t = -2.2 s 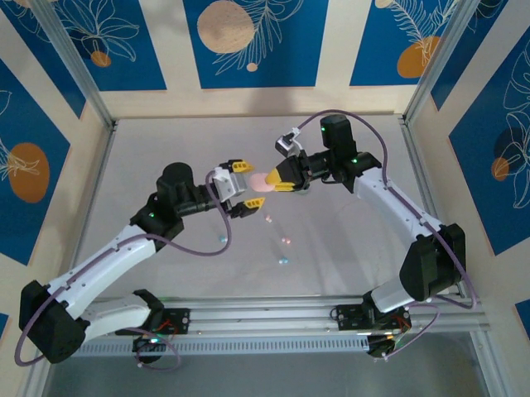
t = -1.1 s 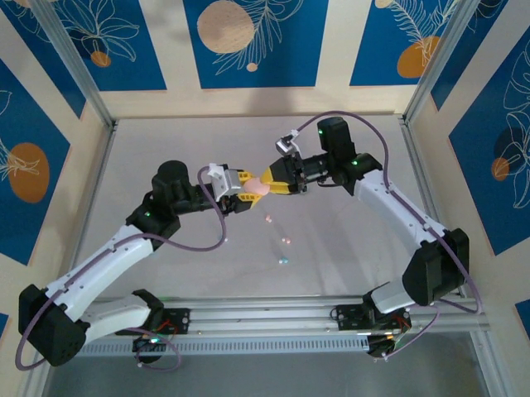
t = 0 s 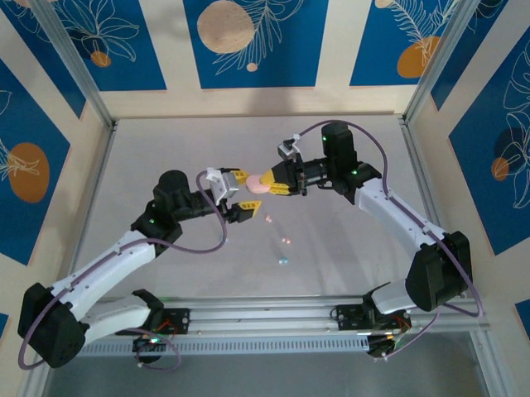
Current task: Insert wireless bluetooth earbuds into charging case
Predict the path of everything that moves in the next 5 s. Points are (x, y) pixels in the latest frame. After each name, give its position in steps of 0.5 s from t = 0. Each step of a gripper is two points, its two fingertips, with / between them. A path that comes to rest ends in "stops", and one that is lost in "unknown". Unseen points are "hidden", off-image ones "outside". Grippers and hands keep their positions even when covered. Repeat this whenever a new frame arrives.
robot's left gripper: (251, 178)/(260, 200) (253, 167)/(261, 187) (254, 171)/(261, 187) (255, 172)/(260, 186) (255, 172)/(261, 185) (256, 174)/(261, 185) (255, 177)/(260, 187) (256, 175)/(260, 185) (257, 180)/(261, 189) (257, 182)/(260, 192) (260, 187)/(263, 197)
robot's right gripper: (262, 177)/(263, 181) (260, 170)/(260, 174) (259, 169)/(259, 173) (259, 169)/(259, 172) (259, 168)/(259, 172) (259, 169)/(260, 173) (266, 169)/(273, 176) (290, 165)/(302, 168) (291, 175)/(304, 174) (278, 191)/(289, 181) (270, 193)/(280, 182)

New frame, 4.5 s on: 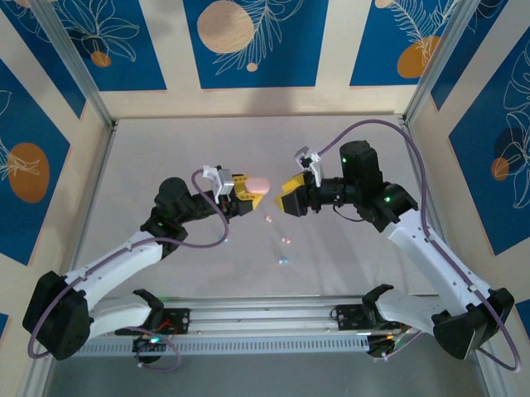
robot's right gripper: (278, 191)/(289, 181) (270, 193)/(280, 182) (270, 187)/(279, 179) (269, 173)/(279, 170) (272, 174)/(281, 177) (272, 177)/(280, 181) (258, 180)/(261, 184) (258, 174)/(259, 178) (256, 171)/(257, 175) (263, 168)/(270, 174) (268, 181)/(279, 178)

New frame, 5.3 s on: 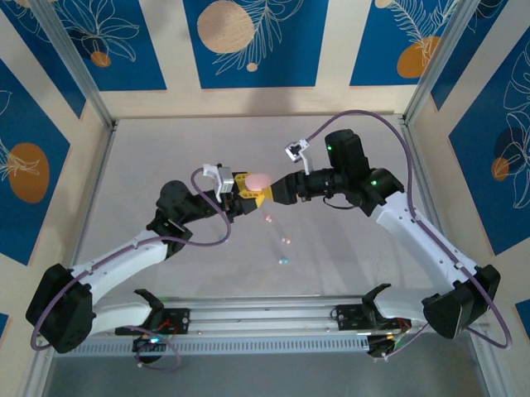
pink charging case: (258, 182) (258, 181) (259, 183) (253, 181) (248, 179) (244, 178) stops
robot's left gripper: (262, 180)/(265, 190) (262, 180)/(265, 190) (264, 186)/(267, 196) (261, 183)/(264, 193) (254, 181)/(258, 191) (248, 179)/(253, 189) (248, 180)/(253, 190) stops
robot's right gripper: (268, 186)/(279, 182) (268, 183)/(280, 181) (266, 171)/(278, 171) (269, 170)/(281, 170) (307, 184)/(315, 187) (291, 233)/(301, 236) (281, 219)/(291, 221) (271, 208)/(281, 208) (270, 210)/(278, 210) stops

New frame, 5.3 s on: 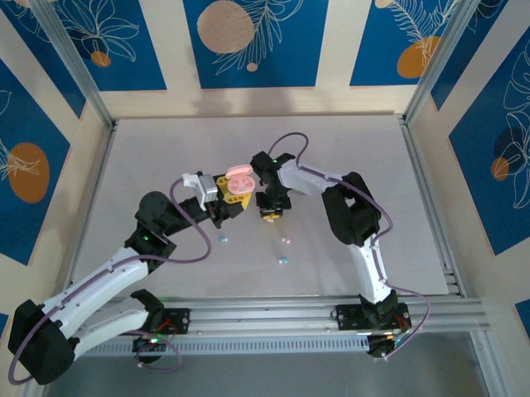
pink charging case: (240, 180) (240, 180) (242, 180) (248, 184) stops
pink earbud: (270, 219) (281, 191) (282, 187) (272, 183) (262, 188) (259, 190) (259, 189) stops
robot's left gripper: (244, 181)/(249, 191) (244, 181)/(249, 191) (245, 181)/(250, 191) (252, 185)/(257, 196) (255, 186)/(259, 197) stops
robot's right gripper: (272, 213)/(276, 212) (282, 181)/(284, 184) (280, 172)/(280, 175) (275, 161)/(275, 163) (262, 173)/(264, 174) (259, 176)/(261, 177) (260, 176)/(263, 176) (259, 174)/(262, 174) (259, 174)/(264, 172) (259, 174)/(267, 172) (260, 174)/(272, 171)

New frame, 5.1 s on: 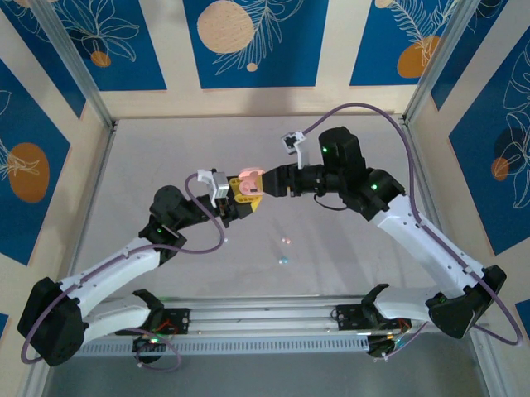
robot's left gripper: (256, 184)/(260, 194) (256, 184)/(260, 194) (257, 185)/(261, 195) (255, 184)/(260, 194) (248, 183)/(253, 194) stops
robot's right gripper: (261, 173)/(273, 171) (268, 173)/(274, 173) (266, 173)/(270, 172) (268, 171)/(275, 171) (299, 203)/(309, 209) (283, 230)/(294, 234) (277, 237)/(288, 239) (280, 236)/(292, 239) (283, 233)/(295, 235) (282, 226)/(293, 227) (283, 228)/(291, 227)

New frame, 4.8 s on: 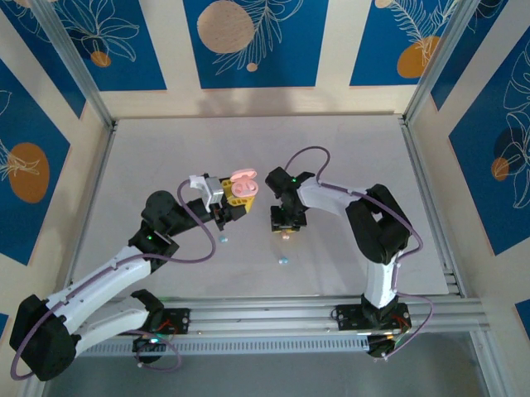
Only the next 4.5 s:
pink earbud: (286, 237) (286, 237) (285, 237) (285, 237) (281, 229) (275, 208) (268, 192) (257, 192) (249, 192) (248, 192)
robot's left gripper: (247, 185)/(253, 195) (247, 185)/(252, 196) (247, 185)/(252, 196) (247, 185)/(252, 196) (247, 186)/(253, 196) (249, 187)/(254, 196) (256, 190)/(261, 199) stops
robot's right gripper: (283, 226)/(292, 225) (285, 229)/(292, 227) (285, 231)/(293, 229) (287, 229)/(293, 228) (285, 225)/(289, 225) (279, 196)/(283, 197) (264, 176)/(268, 177) (255, 178)/(259, 179) (251, 178)/(256, 178) (250, 178)/(257, 178)

